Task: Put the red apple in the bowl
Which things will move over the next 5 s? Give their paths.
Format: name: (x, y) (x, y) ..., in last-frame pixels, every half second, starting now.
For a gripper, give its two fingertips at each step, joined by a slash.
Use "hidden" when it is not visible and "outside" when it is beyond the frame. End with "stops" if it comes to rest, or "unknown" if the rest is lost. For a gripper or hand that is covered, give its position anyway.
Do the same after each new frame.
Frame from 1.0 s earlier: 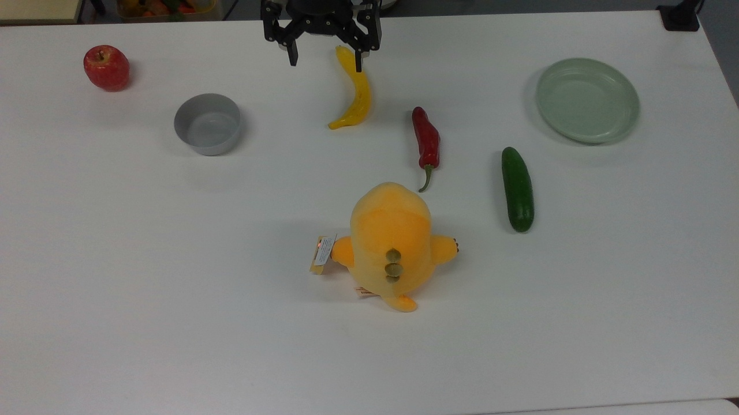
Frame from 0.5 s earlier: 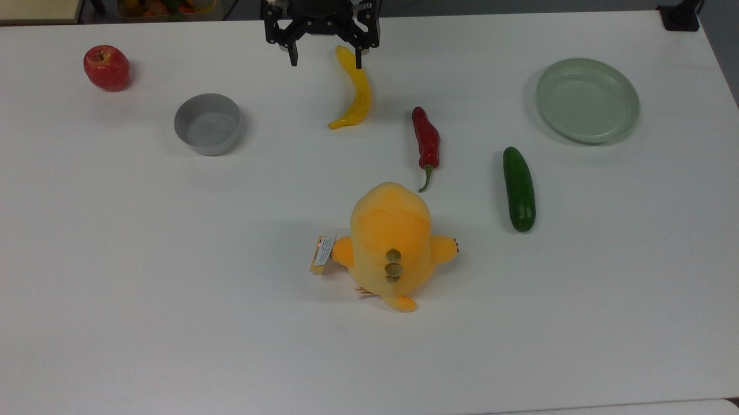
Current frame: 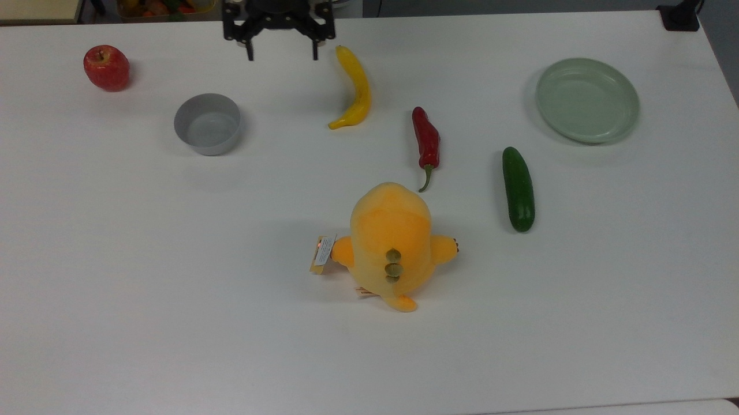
red apple: (106, 68) (106, 68) (106, 68) (106, 68) (106, 68) (106, 68) (105, 71) (104, 71) (118, 75) (157, 90) (194, 106)
gripper: (255, 57)/(313, 56) (181, 37)/(237, 32) (92, 12)/outside (64, 17)/outside (65, 44)/(108, 22) (73, 65)/(113, 41) (84, 79)/(116, 59) (84, 80)/(113, 61) (94, 75)/(131, 63) (136, 92)/(176, 86) (169, 98)/(213, 94)

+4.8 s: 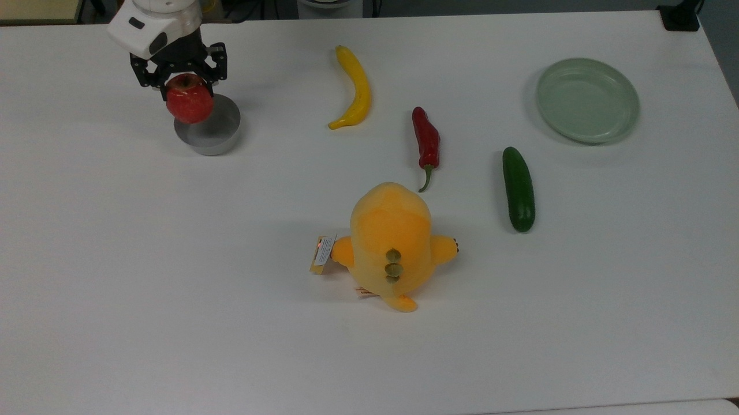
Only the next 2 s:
red apple: (188, 99) (201, 114) (210, 125) stops
gripper: (164, 97)/(205, 93) (166, 99)/(217, 94) (166, 93)/(217, 89) (195, 52)/(253, 58) (262, 33)/(325, 37)

